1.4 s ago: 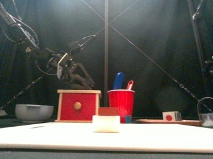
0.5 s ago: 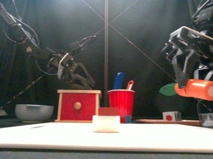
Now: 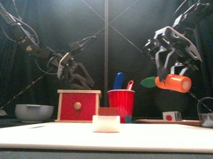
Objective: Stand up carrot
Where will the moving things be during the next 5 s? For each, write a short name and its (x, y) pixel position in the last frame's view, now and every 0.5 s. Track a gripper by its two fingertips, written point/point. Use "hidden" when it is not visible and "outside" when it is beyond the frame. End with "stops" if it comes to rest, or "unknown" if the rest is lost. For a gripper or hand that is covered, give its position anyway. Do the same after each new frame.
orange toy carrot with green leaves: (169, 83) (155, 85) (140, 88) (130, 90) (125, 92) (123, 91) (122, 91) stops
left gripper: (94, 84)/(91, 89) (94, 84)/(90, 89) (93, 85)/(90, 89) (91, 84)/(88, 89) (86, 84)/(85, 89) (89, 79)/(87, 81) (98, 71)/(96, 73) (106, 72)/(102, 76) (110, 74)/(105, 79) (112, 75)/(108, 82) (112, 75)/(109, 82)
right gripper: (161, 81)/(172, 82) (148, 83)/(158, 84) (135, 85)/(144, 87) (126, 88)/(135, 89) (123, 92)/(131, 92) (120, 90)/(129, 90) stops

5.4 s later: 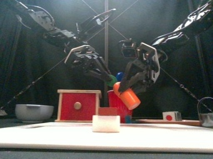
orange toy carrot with green leaves: (123, 93) (122, 93) (121, 94) (119, 96) (115, 99) (115, 99) (115, 100) (115, 100) (115, 100) (115, 100) (113, 99)
left gripper: (112, 76)/(111, 80) (112, 77)/(112, 80) (111, 78)/(111, 81) (110, 79)/(110, 82) (108, 82)/(108, 85) stops
right gripper: (120, 92)/(128, 92) (120, 92)/(128, 92) (124, 92)/(131, 98) (127, 91)/(132, 102) (124, 86)/(128, 98) (124, 73)/(127, 88) (123, 61)/(126, 78) (121, 68)/(125, 84) (117, 81)/(123, 93) (114, 89)/(122, 98) (111, 93)/(120, 99)

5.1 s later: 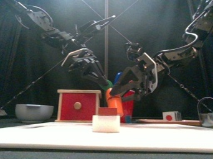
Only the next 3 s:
left gripper: (108, 82)/(108, 85) (108, 82)/(108, 85) (107, 82)/(106, 86) (107, 82)/(106, 85) (107, 78)/(105, 82) (104, 72)/(102, 75) (100, 65)/(98, 67)
right gripper: (111, 95)/(120, 100) (108, 97)/(118, 100) (106, 98)/(116, 99) (105, 97)/(115, 98) (104, 98)/(113, 99) (103, 99)/(112, 99) (102, 101)/(111, 100)

